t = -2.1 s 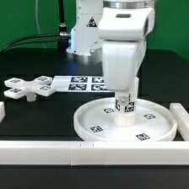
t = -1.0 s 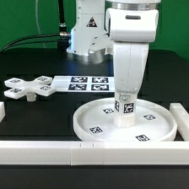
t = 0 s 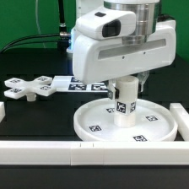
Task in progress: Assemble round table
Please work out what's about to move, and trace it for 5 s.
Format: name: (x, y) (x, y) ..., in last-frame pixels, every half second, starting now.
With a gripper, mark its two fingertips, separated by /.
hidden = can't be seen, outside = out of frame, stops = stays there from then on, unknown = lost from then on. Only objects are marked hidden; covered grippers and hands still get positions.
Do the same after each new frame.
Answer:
gripper: (116, 97)/(133, 93) (116, 94)/(138, 96) (118, 93)/(138, 98) (124, 93)/(135, 100) (127, 93)/(131, 101) (131, 93)/(126, 102) (128, 92)/(135, 103) (121, 92)/(147, 99) (126, 88)/(157, 92) (106, 78)/(138, 76) (94, 80)/(125, 78)

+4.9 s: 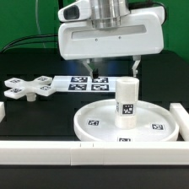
gripper: (98, 78)/(129, 77) (64, 75)/(95, 74) (60, 76)/(90, 74) (32, 75)/(62, 73) (12, 78)/(41, 75) (10, 78)/(40, 74) (8, 78)/(36, 72) (7, 80)/(36, 76) (9, 81)/(37, 78) (14, 84)/(42, 80) (14, 85)/(42, 82)

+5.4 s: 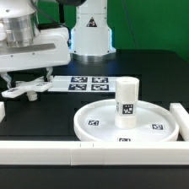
white cross-shaped table base: (30, 87) (34, 88) (33, 88) (32, 88) (33, 87) (34, 86) (36, 84) (59, 78) (86, 69) (127, 50) (128, 54)
gripper: (15, 86)/(43, 83) (13, 86)/(41, 82) (14, 88)/(42, 84) (14, 88)/(42, 84) (14, 90)/(42, 87) (18, 90)/(39, 88) (24, 88)/(44, 86) (58, 71)/(80, 70) (67, 75)/(90, 76) (110, 52)/(134, 53) (116, 55)/(141, 56)

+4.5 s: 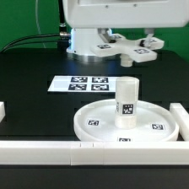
white round tabletop: (126, 124) (126, 124) (126, 124) (125, 123) (124, 123) (121, 123) (119, 123) (119, 123) (120, 123) (123, 123) (125, 123)
white cylindrical table leg: (127, 98) (127, 98) (127, 98) (126, 98) (124, 97) (122, 97) (120, 97) (120, 97) (120, 97) (123, 97) (126, 98)
white cross-shaped table base: (127, 50) (128, 54) (128, 61) (127, 68) (125, 71) (122, 72) (120, 74) (120, 74) (122, 74) (125, 74) (127, 75)
gripper: (110, 52)/(134, 53) (116, 55)/(141, 56) (116, 63)/(141, 63) (115, 69)/(140, 70) (114, 74)/(139, 75) (110, 75)/(134, 76) (109, 76)/(132, 76) (109, 76)/(132, 76) (113, 75)/(131, 79) (121, 74)/(130, 80) (128, 74)/(126, 81)

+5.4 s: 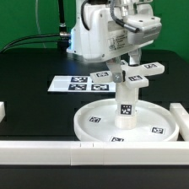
gripper: (133, 75)/(122, 81) (137, 58)/(123, 65) (135, 54)/(131, 60) (126, 57)/(146, 60) (114, 60)/(149, 57) (109, 64)/(148, 57) (122, 73)/(151, 65) (120, 75)/(141, 64) (120, 77)/(137, 66) (116, 81)/(134, 69) (118, 81)/(130, 73)

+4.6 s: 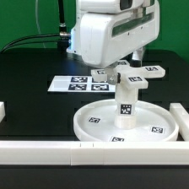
gripper: (116, 82)/(134, 70) (118, 80)/(130, 73) (116, 79)/(137, 74) (116, 77)/(141, 77) (118, 76)/(139, 79) (123, 75)/(133, 81) (127, 75)/(129, 84) (130, 58)/(136, 65) (122, 61)/(144, 67) (113, 66)/(148, 67) (108, 68)/(143, 63)

